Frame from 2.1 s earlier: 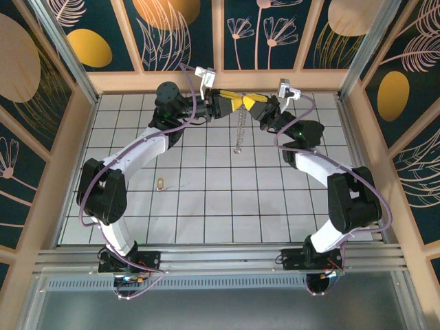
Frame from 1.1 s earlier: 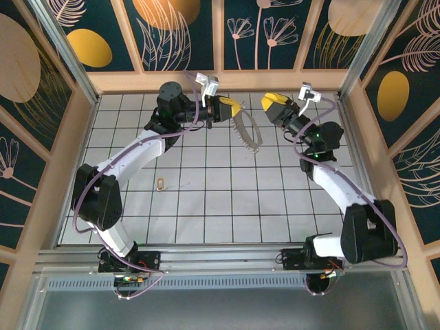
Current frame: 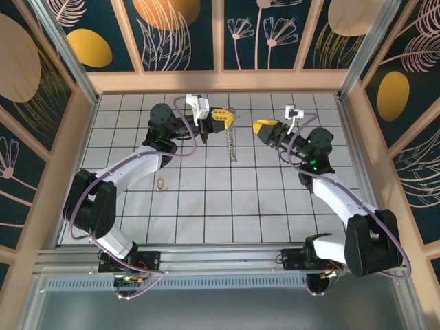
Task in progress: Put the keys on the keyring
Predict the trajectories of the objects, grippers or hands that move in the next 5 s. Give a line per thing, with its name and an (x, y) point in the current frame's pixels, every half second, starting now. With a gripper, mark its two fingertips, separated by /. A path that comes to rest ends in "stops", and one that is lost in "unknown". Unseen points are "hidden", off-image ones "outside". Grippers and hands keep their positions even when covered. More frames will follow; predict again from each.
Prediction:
robot's left gripper: (232, 117)/(232, 117) (233, 117)/(233, 117) (236, 116)/(236, 116) (236, 117)/(236, 117) (236, 117)/(236, 118) (237, 117)/(237, 117) (237, 116)/(237, 116) (237, 116)/(237, 117) (237, 117)/(237, 117) (237, 117)/(237, 117) (237, 109)/(237, 115)
robot's right gripper: (255, 123)/(258, 121) (247, 125)/(248, 122) (244, 118)/(245, 114) (243, 117)/(244, 113) (241, 117)/(242, 114) (247, 115)/(248, 111) (244, 121)/(244, 117) (242, 121)/(243, 117) (241, 116)/(242, 113) (239, 118)/(239, 117) (242, 114)/(242, 114)

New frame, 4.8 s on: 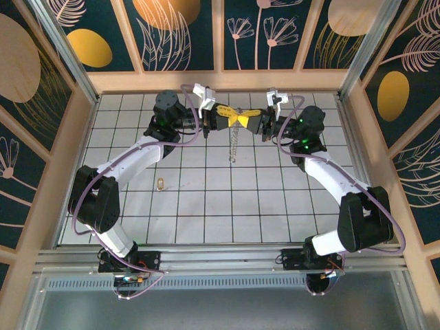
large metal keyring with small loops: (234, 135) (244, 124) (243, 128) (241, 127) (239, 127) (237, 129) (236, 127) (235, 126) (237, 126) (239, 126) (239, 131)
robot's left gripper: (237, 115)/(237, 116) (237, 106)/(238, 112) (237, 99)/(238, 104) (238, 100)/(239, 105) (239, 99)/(239, 103) (239, 101)/(239, 102) (240, 99)/(240, 104) (238, 98)/(239, 103) (238, 100)/(239, 103) (239, 103)/(239, 103) (237, 110)/(237, 110)
robot's right gripper: (239, 117)/(239, 117) (248, 107)/(248, 107) (249, 103)/(249, 103) (245, 104)/(245, 104) (244, 104)/(244, 104) (244, 104)/(244, 103) (243, 104)/(243, 104) (242, 104)/(242, 104) (242, 104)/(242, 104) (242, 104)/(242, 104) (255, 104)/(256, 99)

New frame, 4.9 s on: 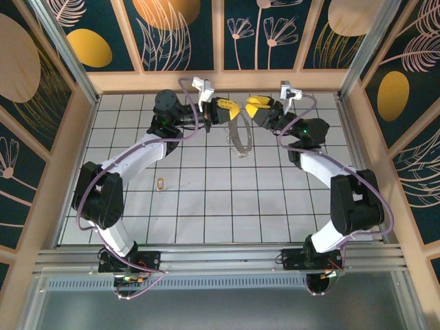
robot's left gripper: (238, 108)/(238, 108) (234, 113)/(234, 113) (232, 113)/(232, 113) (232, 113)/(232, 114) (234, 113)/(234, 113) (236, 116)/(236, 116) (236, 117)/(236, 117) (236, 117)/(236, 117) (236, 112)/(237, 118) (237, 110)/(238, 117) (238, 105)/(239, 111)
robot's right gripper: (248, 105)/(248, 99) (259, 110)/(261, 105) (256, 117)/(258, 113) (250, 122)/(252, 117) (246, 121)/(247, 116) (245, 121)/(245, 116) (239, 121)/(239, 117) (239, 118)/(239, 118) (239, 117)/(239, 117) (244, 112)/(244, 112) (246, 108)/(246, 108)

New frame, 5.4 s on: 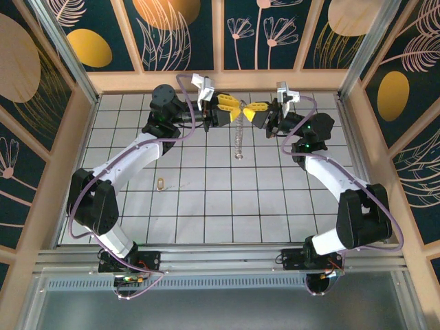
large metal keyring with small loops: (239, 129) (238, 128) (240, 131) (241, 132) (241, 133) (244, 136) (241, 138) (240, 137) (232, 123) (222, 107) (204, 96)
robot's left gripper: (238, 104)/(239, 110) (240, 106)/(240, 111) (240, 108)/(240, 110) (240, 110)/(240, 110) (240, 110)/(240, 110) (242, 112)/(242, 112) (238, 117)/(238, 117) (234, 116)/(234, 116) (232, 100)/(232, 100) (213, 86)/(213, 86) (191, 76)/(191, 77)
robot's right gripper: (245, 109)/(245, 109) (244, 109)/(244, 109) (243, 109)/(243, 109) (243, 109)/(243, 109) (243, 110)/(243, 108) (249, 113)/(250, 104) (266, 112)/(271, 105) (267, 121)/(272, 117) (253, 150)/(258, 148) (225, 171)/(232, 170) (181, 172)/(189, 169)

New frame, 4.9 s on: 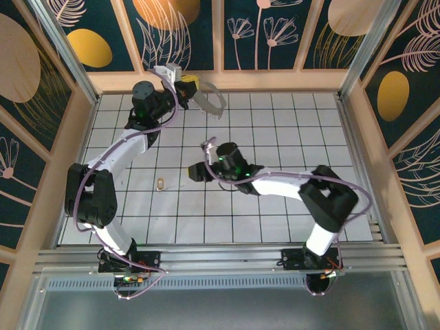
large metal keyring with small loops: (207, 97) (191, 93) (184, 93) (182, 94) (184, 95) (189, 99) (194, 102) (203, 109) (215, 118) (228, 128) (238, 134)
key with yellow tag: (160, 185) hidden hidden hidden hidden hidden (239, 167) (243, 162) (250, 152) (258, 143) (259, 137)
robot's left gripper: (196, 78)/(196, 78) (179, 72)/(179, 72) (173, 71)/(174, 71) (174, 71)/(174, 71) (174, 71)/(174, 71) (176, 73)/(177, 73) (181, 76)/(182, 76) (202, 92)/(202, 92) (214, 106)/(214, 106) (226, 116)/(226, 116) (236, 116)/(236, 116)
robot's right gripper: (188, 170)/(196, 167) (163, 180)/(172, 176) (156, 190)/(165, 184) (158, 190)/(162, 187) (160, 189)/(160, 189) (193, 179)/(193, 179) (232, 170)/(232, 170) (252, 155)/(252, 155) (260, 150)/(261, 150) (263, 140)/(263, 140) (266, 129)/(266, 129)

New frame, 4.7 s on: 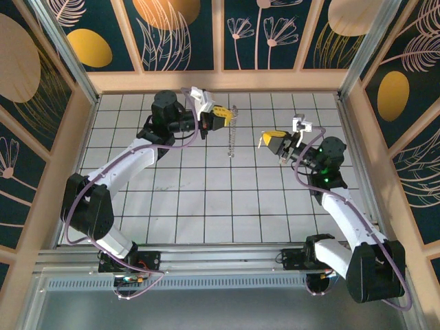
large metal keyring with small loops: (232, 131) (242, 136) (248, 140) (243, 141) (243, 141) (245, 139) (243, 139) (240, 140) (241, 138) (248, 134) (249, 137)
key with yellow tag: (261, 140) (258, 135) (254, 131) (250, 129) (248, 128) (247, 128) (250, 129) (249, 128) (248, 128) (250, 127) (254, 128)
robot's left gripper: (231, 115)/(231, 115) (240, 119)/(240, 119) (242, 121)/(242, 121) (242, 119)/(242, 119) (243, 120)/(243, 120) (244, 121)/(244, 121) (243, 120)/(243, 120) (243, 120)/(243, 120) (243, 117)/(243, 118) (246, 114)/(246, 114) (248, 116)/(248, 116)
robot's right gripper: (265, 134)/(265, 134) (266, 126)/(266, 126) (257, 124)/(257, 124) (253, 124)/(253, 124) (250, 122)/(250, 122) (250, 121)/(250, 121) (253, 119)/(253, 119) (250, 123)/(250, 123) (251, 125)/(252, 121) (264, 118)/(267, 114) (266, 112)/(269, 107)

